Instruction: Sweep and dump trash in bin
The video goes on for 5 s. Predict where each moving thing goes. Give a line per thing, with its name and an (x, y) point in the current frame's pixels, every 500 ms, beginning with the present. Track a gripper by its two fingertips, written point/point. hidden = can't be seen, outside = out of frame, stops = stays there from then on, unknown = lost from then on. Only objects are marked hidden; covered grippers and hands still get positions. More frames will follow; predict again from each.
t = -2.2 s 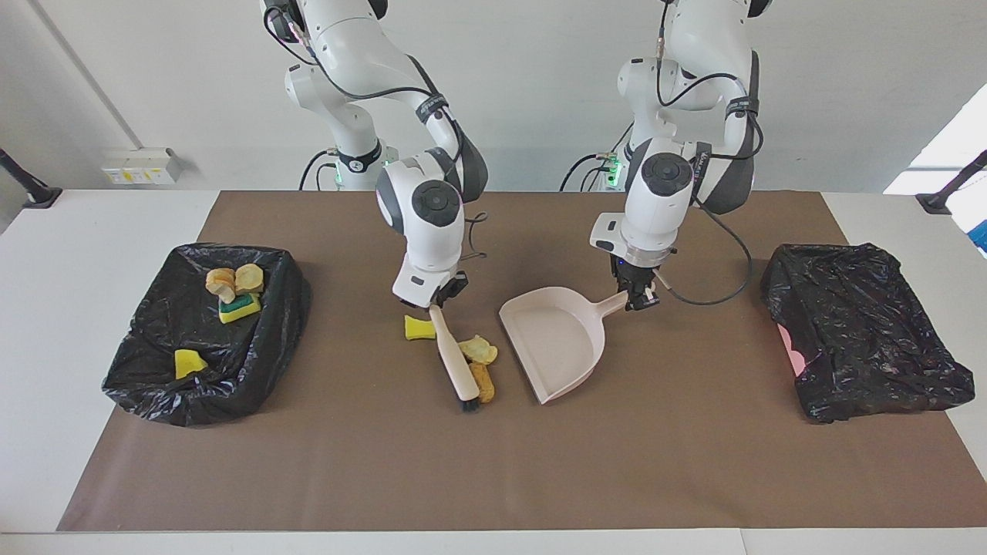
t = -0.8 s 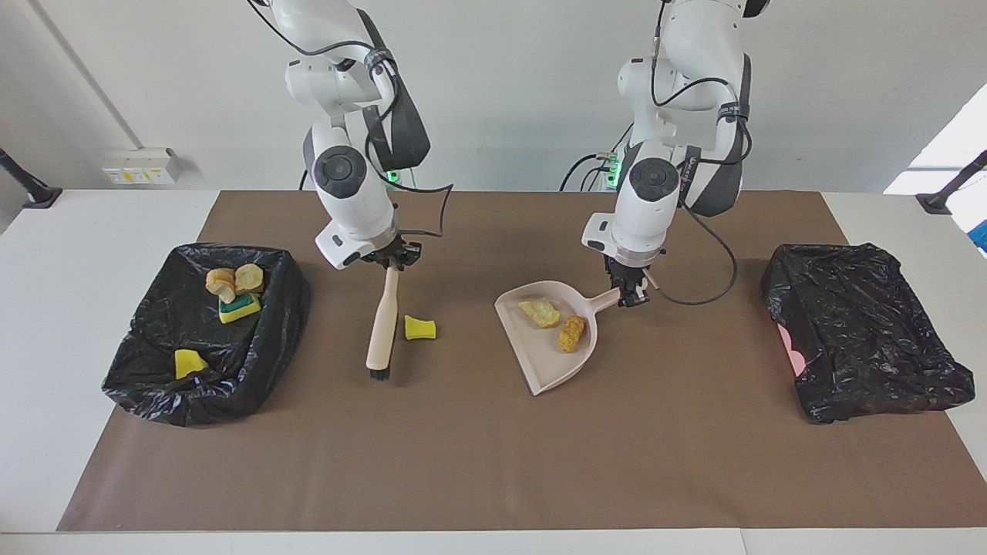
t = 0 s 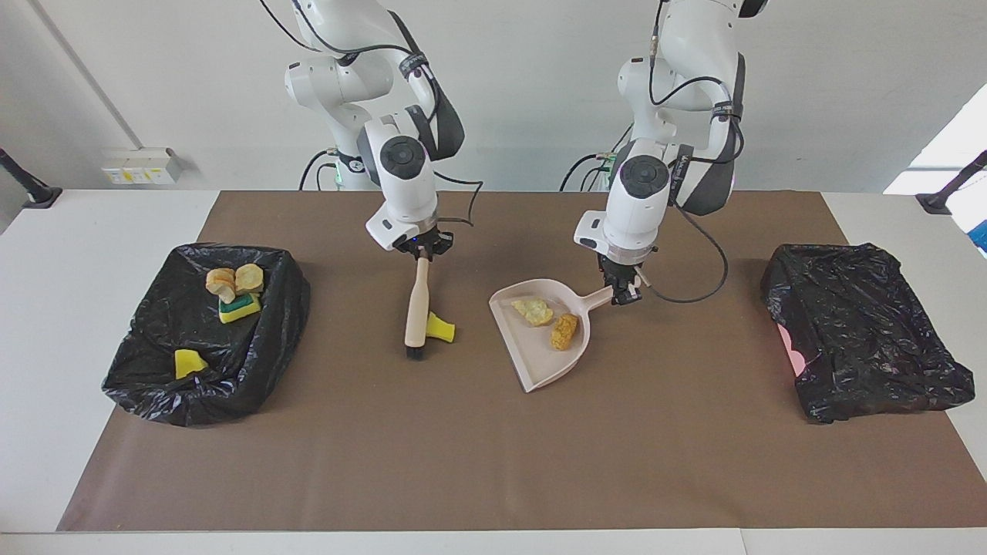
beige hand brush: (418, 304) (470, 303) (492, 299) (497, 272) (505, 253) (516, 246) (528, 240) stops
pale pink dustpan: (543, 330) (540, 329) (546, 330) (609, 326) (682, 317) (768, 301) (854, 285) (914, 280) (931, 282) (937, 277) (939, 274)
yellow sponge piece: (440, 327) (499, 325) (542, 333) (607, 331) (679, 323) (763, 306) (846, 289) (908, 284) (910, 286) (876, 288) (865, 293)
pale yellow food scrap: (532, 310) (530, 308) (539, 308) (597, 305) (665, 297) (746, 280) (828, 264) (887, 259) (892, 262) (850, 266) (819, 269)
golden brown nugget: (564, 330) (561, 329) (570, 331) (635, 324) (709, 312) (794, 296) (879, 279) (942, 274) (945, 277) (904, 306) (881, 332)
robot's left gripper: (610, 291)/(617, 302) (605, 289)/(611, 301) (609, 291)/(616, 302) (656, 284)/(666, 295) (733, 252)/(747, 262) (832, 231)/(848, 240) (913, 209)/(930, 218) (975, 215)/outside outside outside outside
robot's right gripper: (417, 258)/(428, 259) (477, 256)/(488, 254) (470, 256)/(481, 253) (448, 237)/(459, 235) (501, 195)/(512, 194) (526, 190)/(536, 189) (531, 205)/(541, 204) (522, 189)/(558, 189) (484, 181)/(527, 178) (403, 207)/(451, 198) (301, 217)/(356, 217)

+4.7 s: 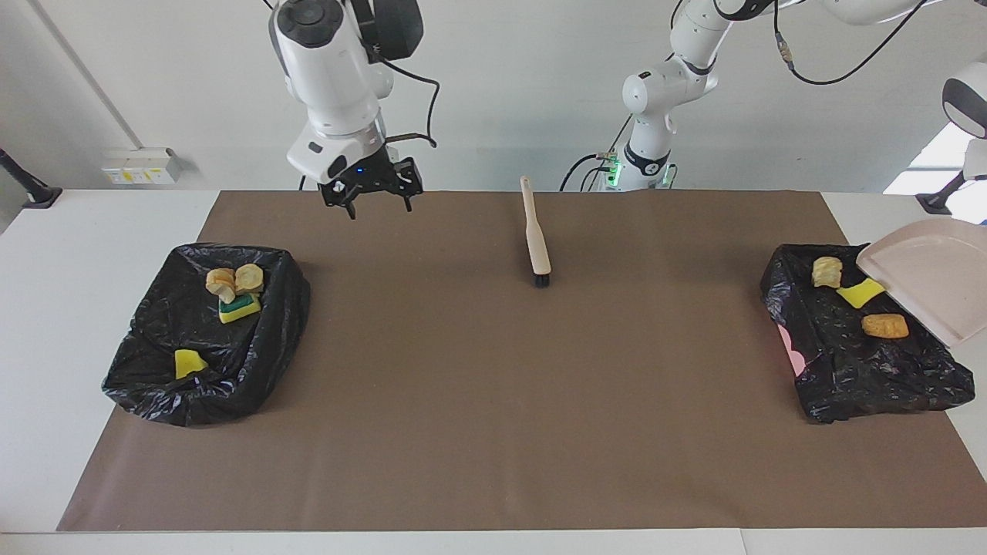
pale pink dustpan: (939, 276) (939, 273) (892, 276) (795, 298) (653, 315) (588, 359) (540, 372) stops
robot's left gripper: outside outside outside (842, 209)/(863, 215) (657, 233)/(675, 237) (596, 277)/(612, 280) (550, 295)/(565, 298) (540, 298)/(554, 301) (539, 300)/(554, 302) (535, 299)/(549, 301) (530, 298)/(563, 301)
robot's right gripper: (355, 215)/(406, 208) (267, 215)/(323, 218) (209, 203)/(265, 207) (202, 193)/(259, 196) stops

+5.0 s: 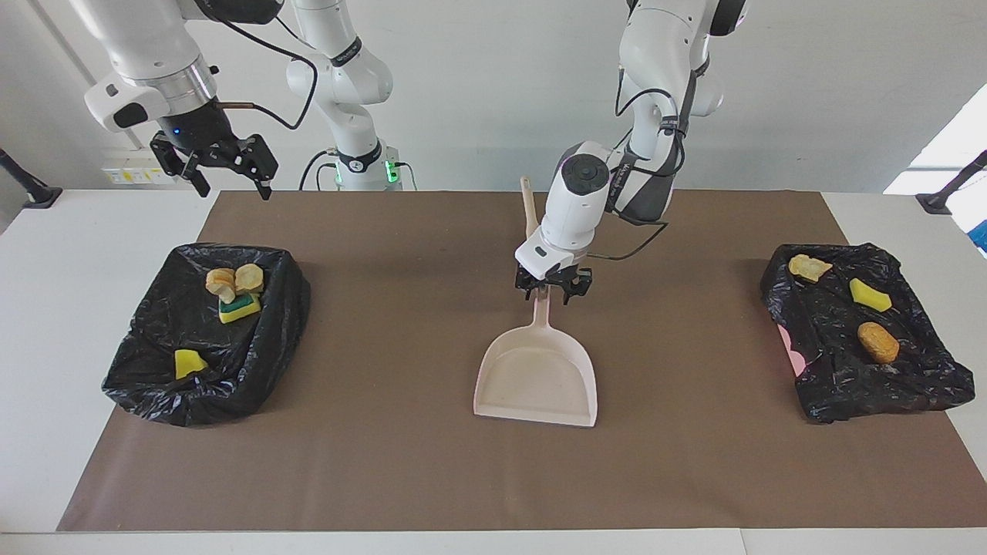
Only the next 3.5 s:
robot's left gripper: (530, 298)/(564, 301) (590, 280)/(635, 279) (667, 247)/(714, 248) (726, 224)/(774, 225) (755, 197)/(806, 200) (801, 183)/(853, 187) (795, 167)/(851, 172) (776, 172)/(832, 176)

